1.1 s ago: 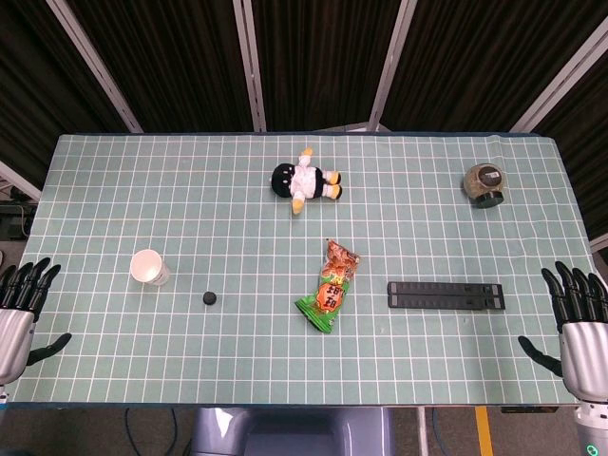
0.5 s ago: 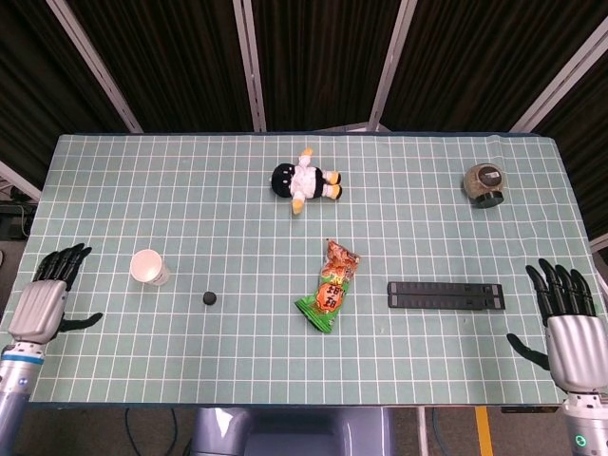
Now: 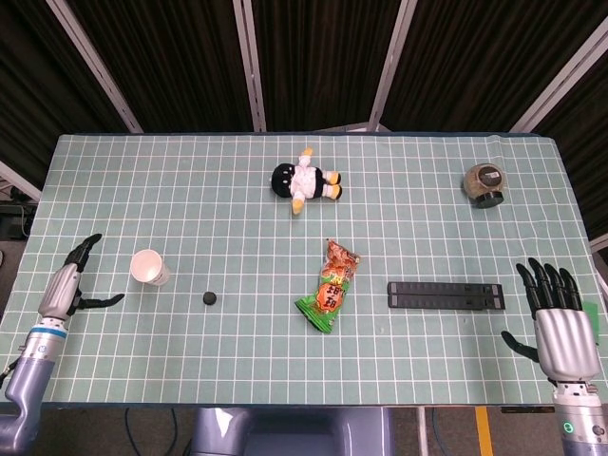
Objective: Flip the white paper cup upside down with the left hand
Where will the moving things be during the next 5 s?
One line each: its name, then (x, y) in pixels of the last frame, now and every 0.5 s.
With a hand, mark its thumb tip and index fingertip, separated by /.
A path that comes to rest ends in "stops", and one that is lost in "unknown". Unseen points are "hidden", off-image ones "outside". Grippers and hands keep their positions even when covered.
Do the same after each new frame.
white paper cup: (149, 267) (149, 267) (150, 268) (150, 267) (148, 264) (156, 264) (174, 256) (172, 260) (169, 265) (166, 268) (172, 272)
left robot hand: (123, 296)/(100, 236) (153, 293)/(141, 239) (163, 287)/(155, 248) (158, 282)/(158, 249) (145, 280)/(159, 244) (145, 283)/(166, 244) (148, 283)/(158, 226) (155, 273)/(147, 219) (165, 280)/(167, 239) (160, 282)/(168, 255) (164, 284)/(180, 259)
right robot hand: (503, 333)/(519, 265) (506, 331)/(521, 264) (508, 330)/(525, 263) (510, 329)/(528, 262) (513, 329)/(531, 261) (516, 329)/(535, 261) (514, 329)/(534, 261) (512, 328)/(532, 260) (518, 327)/(538, 260) stops

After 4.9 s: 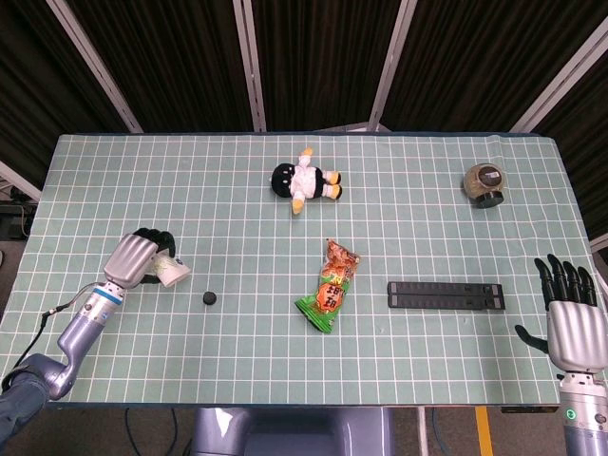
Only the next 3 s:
white paper cup: (168, 268) (186, 291) (198, 283) (200, 285) (213, 300) stops
left robot hand: (160, 280)/(173, 255) (182, 300)/(210, 275) (198, 297)/(221, 286) (201, 299)/(224, 288) (202, 307)/(238, 273) (158, 292)/(184, 245) (87, 310)/(74, 242)

